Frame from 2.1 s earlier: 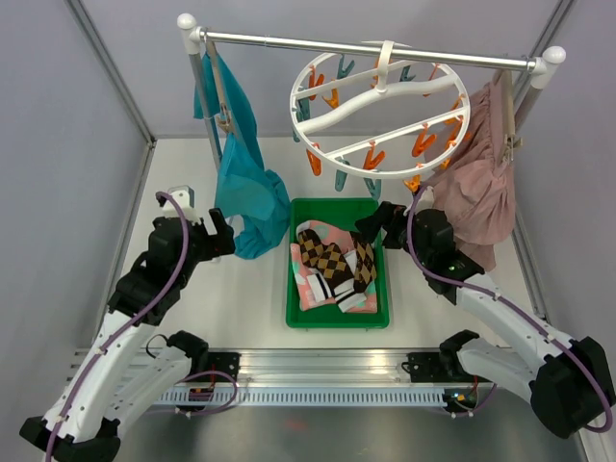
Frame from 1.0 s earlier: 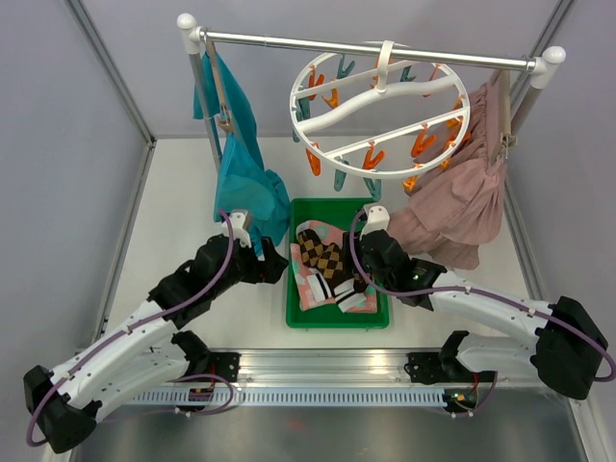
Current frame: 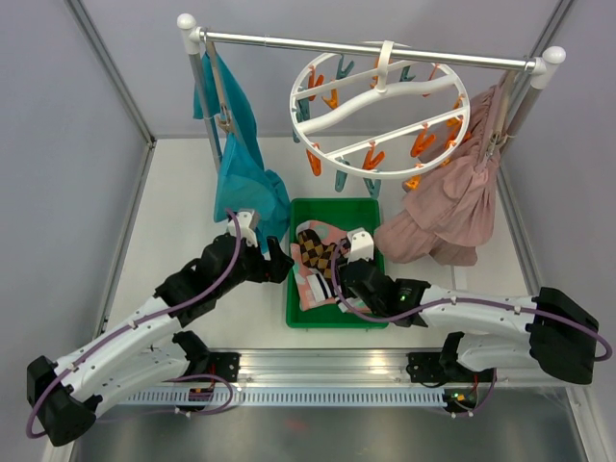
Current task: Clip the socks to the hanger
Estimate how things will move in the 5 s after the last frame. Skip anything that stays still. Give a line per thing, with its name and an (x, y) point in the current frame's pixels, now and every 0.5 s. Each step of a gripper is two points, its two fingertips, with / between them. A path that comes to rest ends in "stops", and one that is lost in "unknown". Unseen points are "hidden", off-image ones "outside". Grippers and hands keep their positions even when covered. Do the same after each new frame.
brown argyle sock: (324, 259) (324, 258) (322, 255) (322, 253) (323, 252) (323, 252) (323, 252) (325, 249) (330, 243) (333, 237) (335, 235)
teal clothes peg: (373, 188) (373, 188) (373, 188) (373, 188) (373, 188) (373, 188) (373, 188) (377, 187) (391, 185) (402, 184) (390, 186)
robot's left gripper: (265, 257)/(292, 260) (269, 254)/(296, 258) (285, 248)/(309, 258) (298, 243)/(318, 262) (311, 252)/(332, 274) (315, 238)/(337, 258) (331, 251)/(332, 251) (328, 249)/(328, 249) (333, 235)/(333, 235) (339, 223)/(339, 223) (341, 219)/(341, 219)
robot's right gripper: (340, 275)/(354, 270) (336, 280)/(347, 275) (336, 264)/(336, 264) (337, 249)/(337, 249) (336, 244)/(336, 244) (337, 247)/(337, 247) (334, 247)/(335, 247) (337, 237)/(360, 229) (379, 203)/(400, 198) (384, 188)/(408, 183) (378, 182)/(403, 176)

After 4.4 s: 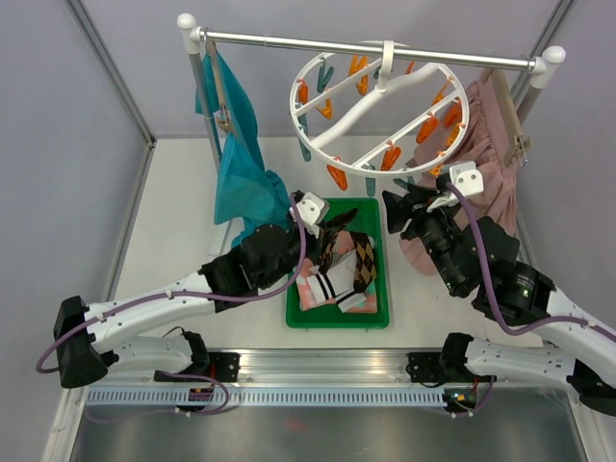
brown argyle sock: (333, 237) (334, 235) (336, 234) (337, 235) (338, 236) (338, 236) (340, 236) (343, 235) (351, 231) (356, 225) (359, 220)
teal clothes peg: (403, 184) (391, 186) (380, 188) (379, 188) (378, 188) hidden hidden hidden (390, 187) (402, 185) (414, 182)
robot's left gripper: (338, 225)/(338, 225) (341, 219)/(341, 219) (341, 219)/(341, 219) (343, 221)/(343, 221) (344, 223)/(344, 223) (344, 224)/(344, 224) (346, 223)/(346, 223) (350, 224)/(350, 224) (356, 218)/(356, 218) (365, 210)/(365, 210) (366, 207)/(366, 207)
robot's right gripper: (384, 191)/(408, 185) (378, 182)/(403, 176) (371, 182)/(396, 176) (370, 185)/(391, 180) (365, 188)/(385, 183) (363, 185)/(383, 183) (375, 176)/(395, 176) (384, 177)/(391, 177) (386, 182)/(406, 181) (393, 184)/(416, 183) (393, 185)/(416, 184)

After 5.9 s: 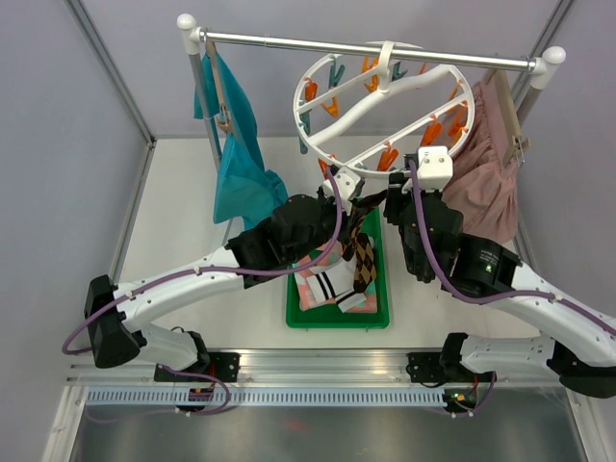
teal clothes peg: hidden hidden (411, 180) hidden hidden hidden (396, 186) (406, 184) (415, 182) hidden hidden
robot's left gripper: (366, 208)/(366, 208) (366, 208)/(366, 208) (366, 208)/(366, 208) (365, 208)/(365, 208) (363, 205)/(363, 205) (362, 205)/(362, 205) (364, 195)/(364, 195) stops
robot's right gripper: (393, 180)/(410, 179) (397, 178)/(420, 177) (402, 177)/(430, 176) (389, 177)/(421, 176) (378, 175)/(414, 173) (376, 176)/(411, 174) (403, 186)/(438, 186) (391, 196)/(423, 192) (386, 187)/(419, 183) (397, 180)/(420, 177) (403, 176)/(408, 176)

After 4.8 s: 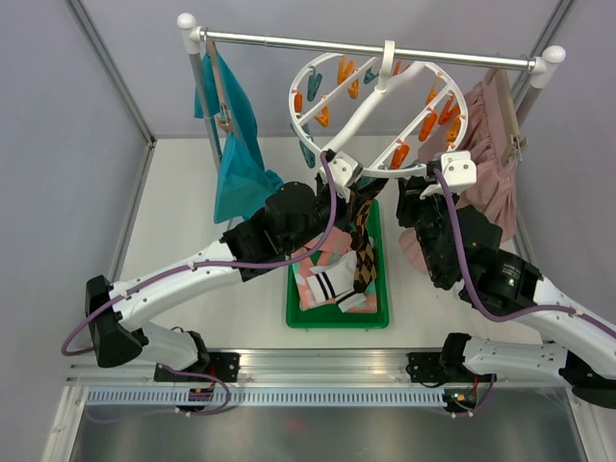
brown argyle sock: (363, 209) (362, 211) (361, 213) (361, 213) (362, 212) (362, 212) (363, 212) (362, 215) (362, 220) stops
robot's left gripper: (369, 193)/(369, 193) (366, 200)/(366, 200) (366, 200)/(366, 200) (366, 199)/(366, 199) (368, 197)/(368, 197) (368, 198)/(368, 198) (369, 198)/(369, 198) (368, 202)/(368, 202) (368, 206)/(368, 206) stops
robot's right gripper: (401, 177)/(411, 176) (398, 177)/(411, 176) (408, 181)/(429, 178) (392, 186)/(417, 180) (382, 188)/(408, 181) (383, 184)/(410, 178) (389, 180)/(402, 177) (390, 179)/(401, 177) stops

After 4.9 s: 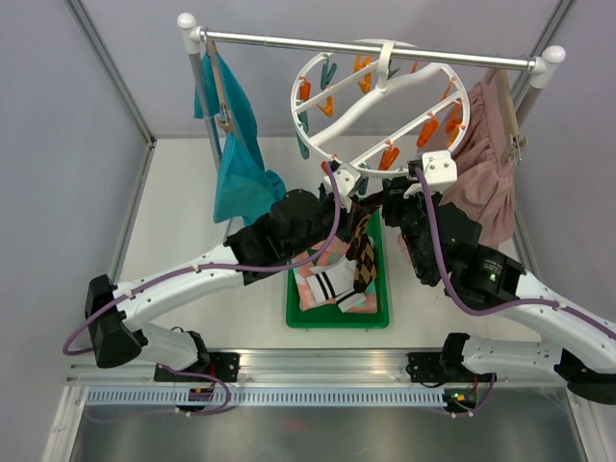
brown argyle sock: (363, 221) (364, 223) (364, 223) (365, 223) (365, 226) (366, 227) (368, 228) (369, 229) (370, 229) (371, 229) (381, 231)
robot's left gripper: (370, 207)/(370, 207) (372, 208)/(372, 208) (372, 208)/(372, 208) (372, 206)/(372, 206) (373, 208)/(373, 208) (376, 211)/(376, 211) (379, 211)/(379, 211) (380, 213)/(380, 213) (381, 211)/(381, 211) (383, 211)/(383, 211) (382, 202)/(394, 212)
robot's right gripper: (386, 178)/(397, 177) (386, 178)/(397, 177) (386, 179)/(397, 178) (387, 179)/(398, 178) (389, 179)/(399, 178) (387, 178)/(398, 177) (385, 178)/(395, 177) (385, 177)/(396, 176) (385, 177)/(395, 176) (386, 179)/(396, 178) (387, 179)/(421, 178)

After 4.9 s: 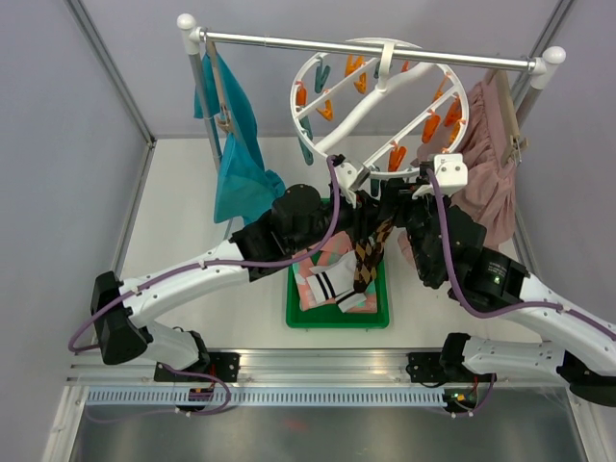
brown argyle sock: (379, 233) (396, 222) (394, 230) stops
brown argyle sock: (363, 262) (363, 262) (363, 262) (363, 262) (363, 262) (363, 262) (361, 266) (349, 260) (340, 249) (333, 237) (325, 225)
robot's left gripper: (385, 204)/(392, 211) (362, 212)/(379, 227) (332, 255)/(344, 264) (350, 241)/(362, 247) (346, 240)/(360, 244) (345, 238)/(357, 239) (351, 247)/(351, 247) (339, 245)/(339, 245) (333, 244)/(333, 244) (337, 223)/(337, 223) (321, 188)/(321, 188)
robot's right gripper: (384, 179)/(417, 178) (418, 178)/(454, 181) (390, 220)/(421, 213) (377, 236)/(406, 228) (381, 235)/(410, 227) (382, 234)/(411, 226) (390, 231)/(416, 225) (393, 228)/(419, 223) (381, 218)/(405, 212) (358, 196)/(382, 189) (334, 200)/(356, 192)

